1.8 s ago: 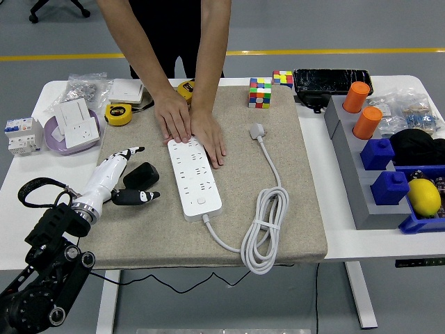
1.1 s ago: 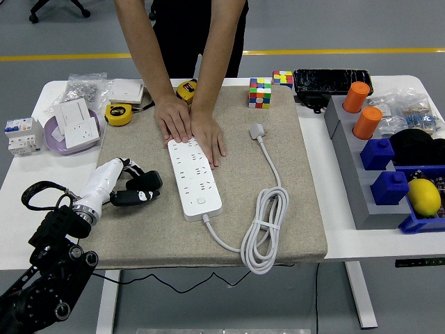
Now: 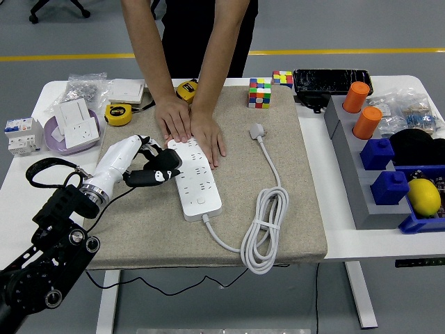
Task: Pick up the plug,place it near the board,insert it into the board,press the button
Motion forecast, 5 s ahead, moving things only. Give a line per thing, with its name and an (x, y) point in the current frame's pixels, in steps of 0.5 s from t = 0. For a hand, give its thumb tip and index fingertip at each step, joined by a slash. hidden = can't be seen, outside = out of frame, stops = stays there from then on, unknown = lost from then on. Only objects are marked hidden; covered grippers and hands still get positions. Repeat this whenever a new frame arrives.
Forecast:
black power adapter plug: (163, 163) (164, 171) (168, 173) (170, 173) (170, 175) (170, 179) (169, 180) stops
white and black robot hand: (179, 171)/(162, 152) (179, 181)/(165, 161) (183, 183)/(169, 163) (185, 183)/(171, 162) (185, 185)/(171, 164) (183, 189)/(170, 166) (181, 191)/(169, 168) (179, 189)/(170, 166) (174, 198)/(177, 154) (183, 172)/(173, 131) (188, 153)/(168, 116)
human hand on the right: (165, 146)/(212, 168) (165, 146)/(212, 168) (165, 146)/(212, 168) (165, 146)/(212, 168) (165, 146)/(212, 168) (165, 146)/(212, 168) (165, 146)/(212, 168) (165, 146)/(212, 168) (165, 145)/(212, 168) (170, 140)/(212, 168) (174, 136)/(211, 168)

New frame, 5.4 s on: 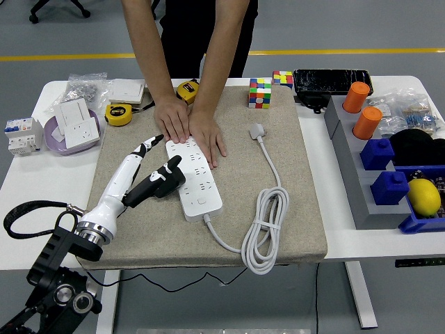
black power adapter plug: (168, 182) (168, 182) (168, 181) (169, 179) (171, 177) (172, 175) stops
white and black robot hand: (180, 157)/(163, 136) (196, 185)/(178, 161) (201, 191)/(184, 169) (206, 193)/(190, 170) (216, 196)/(201, 169) (234, 199)/(219, 167) (231, 179)/(211, 138) (216, 200)/(195, 166) (216, 206)/(197, 171) (220, 208)/(200, 173) (231, 203)/(212, 164)

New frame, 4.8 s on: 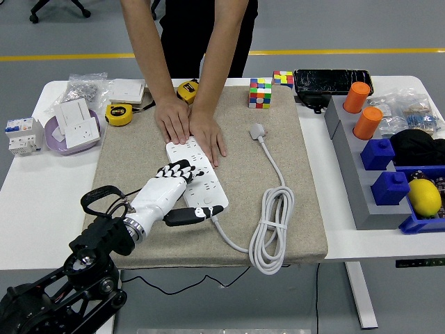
white and black robot hand: (223, 208)/(204, 173) (242, 195)/(225, 151) (229, 224)/(226, 174) (206, 218)/(222, 188) (200, 219)/(215, 196) (195, 220)/(210, 198) (194, 221)/(209, 199) (193, 223)/(210, 201) (187, 190)/(200, 164) (172, 142)/(171, 125) (194, 176)/(181, 137)

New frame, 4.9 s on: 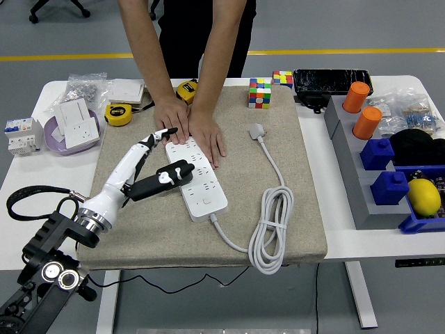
white and black robot hand: (193, 166)/(177, 129) (195, 214)/(195, 167) (194, 218)/(202, 191) (196, 223)/(207, 200) (196, 226)/(207, 200) (196, 228)/(207, 202) (197, 200)/(206, 173) (197, 157)/(201, 127) (205, 152)/(194, 119) (198, 171)/(183, 131) (196, 180)/(183, 142)

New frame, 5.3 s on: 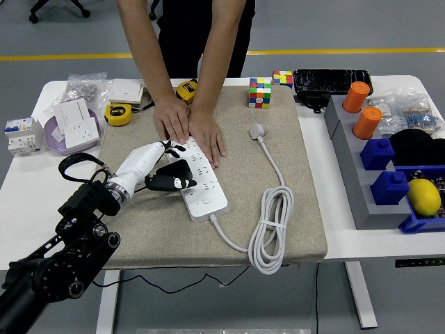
black power adapter plug: (175, 175) (175, 175) (175, 174) (174, 173) (173, 172) (170, 168) (142, 164) (139, 174) (142, 185) stops
white and black robot hand: (196, 183)/(185, 150) (186, 187)/(179, 157) (184, 188)/(179, 158) (182, 187)/(177, 160) (182, 187)/(175, 159) (179, 183)/(172, 155) (153, 177)/(142, 151) (152, 183)/(142, 159) (155, 178)/(148, 160) (140, 128)/(139, 122) (98, 107)/(116, 107)
human hand on the left: (188, 124)/(188, 138) (188, 124)/(188, 138) (188, 124)/(188, 138) (188, 124)/(188, 138) (188, 124)/(188, 138) (188, 124)/(188, 138) (188, 124)/(188, 138) (188, 124)/(188, 138) (188, 124)/(188, 138) (184, 108)/(183, 122) (180, 35)/(178, 40)
human hand on the right: (174, 136)/(213, 168) (174, 136)/(213, 168) (174, 136)/(213, 168) (174, 136)/(213, 168) (174, 136)/(213, 168) (174, 136)/(213, 168) (174, 136)/(213, 168) (174, 136)/(213, 168) (174, 136)/(213, 168) (175, 131)/(214, 161) (231, 68)/(250, 80)

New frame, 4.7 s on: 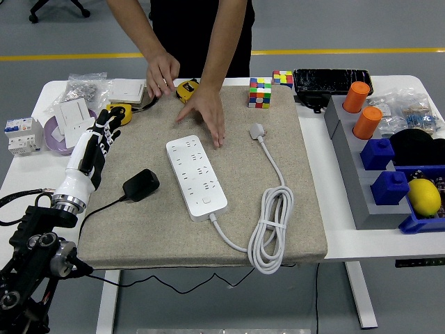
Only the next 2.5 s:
white and black robot hand: (123, 114)/(123, 109) (81, 102)/(111, 106) (86, 113)/(113, 120) (105, 127)/(117, 129) (121, 139)/(121, 133) (127, 144)/(121, 133)
human hand on the left: (175, 77)/(173, 90) (184, 6)/(181, 6) outside outside outside outside
human hand on the right: (176, 120)/(216, 147) (268, 33)/(273, 36) outside outside outside outside

